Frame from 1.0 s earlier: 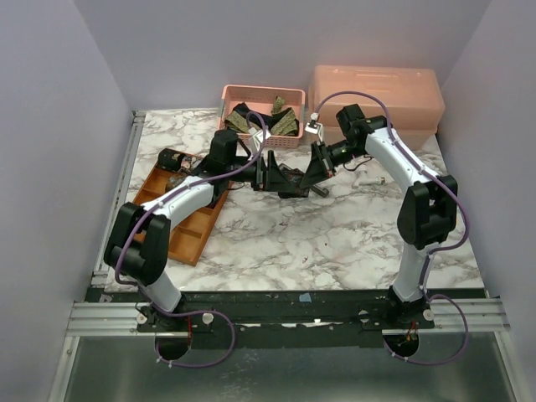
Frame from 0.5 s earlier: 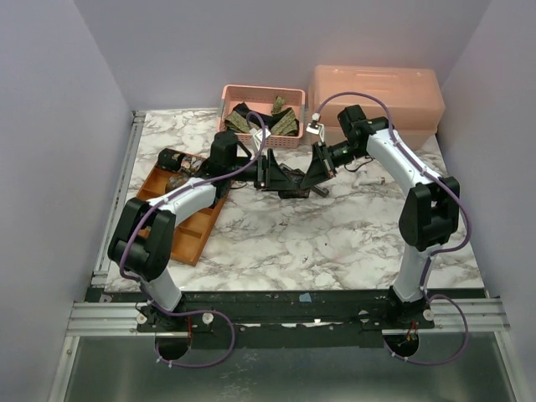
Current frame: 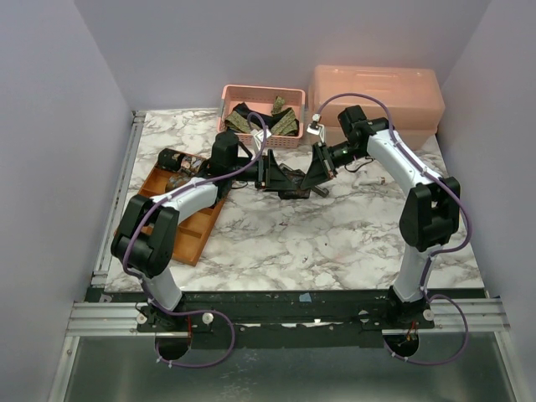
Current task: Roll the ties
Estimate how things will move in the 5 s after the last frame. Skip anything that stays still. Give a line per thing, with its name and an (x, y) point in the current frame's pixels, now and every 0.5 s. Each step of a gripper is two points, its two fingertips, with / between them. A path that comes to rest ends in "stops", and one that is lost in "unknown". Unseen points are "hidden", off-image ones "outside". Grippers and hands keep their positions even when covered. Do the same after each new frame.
dark rolled tie: (293, 183) (285, 183) (190, 163) (158, 177) (155, 176) (156, 178) (160, 173) (161, 172) (159, 176) stops
robot's left gripper: (293, 188)/(297, 186) (280, 188)/(285, 186) (186, 164)/(197, 165) (150, 178)/(164, 176) (147, 180)/(158, 169) (148, 186)/(157, 174) (156, 179)/(164, 166) (158, 182)/(166, 170) (155, 186)/(163, 174) (154, 188)/(165, 171) (151, 185)/(164, 167)
robot's right gripper: (301, 188)/(301, 188) (299, 189)/(306, 188) (303, 188)/(313, 184) (305, 192)/(317, 187) (310, 195)/(324, 189) (315, 200)/(330, 193) stops

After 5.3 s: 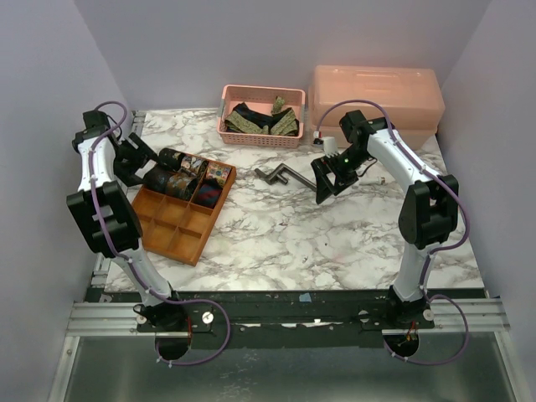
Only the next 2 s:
robot's left gripper: (146, 180)/(161, 163) (145, 177)/(161, 160) (151, 184)/(166, 166) (138, 168)/(156, 148) (135, 128)/(166, 126)
robot's right gripper: (318, 202)/(334, 194) (318, 202)/(334, 194) (317, 203)/(333, 195) (318, 197)/(334, 189) (330, 171)/(350, 159)

